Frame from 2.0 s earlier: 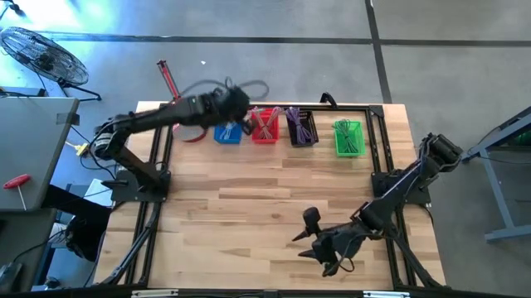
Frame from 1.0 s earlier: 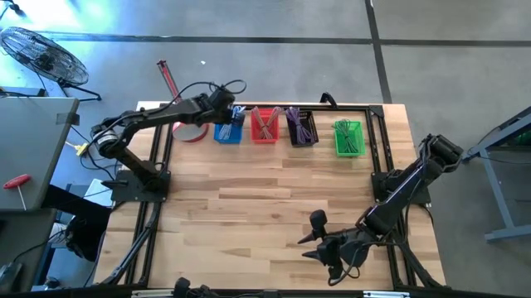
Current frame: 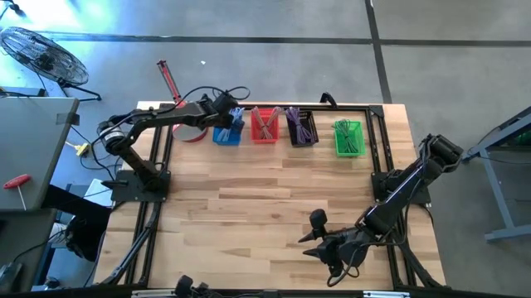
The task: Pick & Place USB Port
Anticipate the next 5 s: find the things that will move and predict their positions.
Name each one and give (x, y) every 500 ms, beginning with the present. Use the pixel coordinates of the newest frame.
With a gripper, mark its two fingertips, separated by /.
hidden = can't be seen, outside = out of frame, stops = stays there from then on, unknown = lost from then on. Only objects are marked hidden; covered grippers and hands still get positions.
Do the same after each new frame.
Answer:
robot's left gripper: (227, 118)/(229, 119) (230, 119)/(236, 121) (247, 119)/(253, 124) (228, 113)/(229, 114) (209, 114)/(209, 114) (194, 127)/(194, 127) (199, 147)/(199, 147) (204, 162)/(204, 162) (205, 166)/(205, 166) (205, 170)/(205, 170) (210, 177)/(210, 177)
robot's right gripper: (304, 253)/(300, 243) (304, 253)/(300, 243) (304, 239)/(303, 229) (339, 210)/(339, 209) (369, 169)/(369, 169) (378, 161)/(378, 161) (384, 178)/(384, 178) (380, 198)/(380, 198) (367, 208)/(367, 208) (341, 198)/(341, 198) (339, 185)/(339, 185)

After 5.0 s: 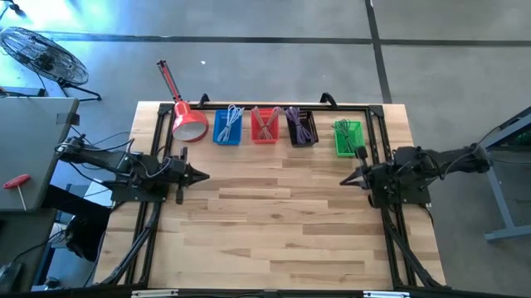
robot's left gripper: (210, 177)/(210, 177) (213, 184)/(213, 184) (214, 187)/(214, 187) stops
robot's right gripper: (339, 185)/(339, 185) (339, 182)/(339, 182) (339, 182)/(339, 182) (347, 176)/(347, 176) (358, 166)/(358, 166) (348, 160)/(348, 160) (336, 169)/(336, 169) (334, 166)/(334, 166) stops

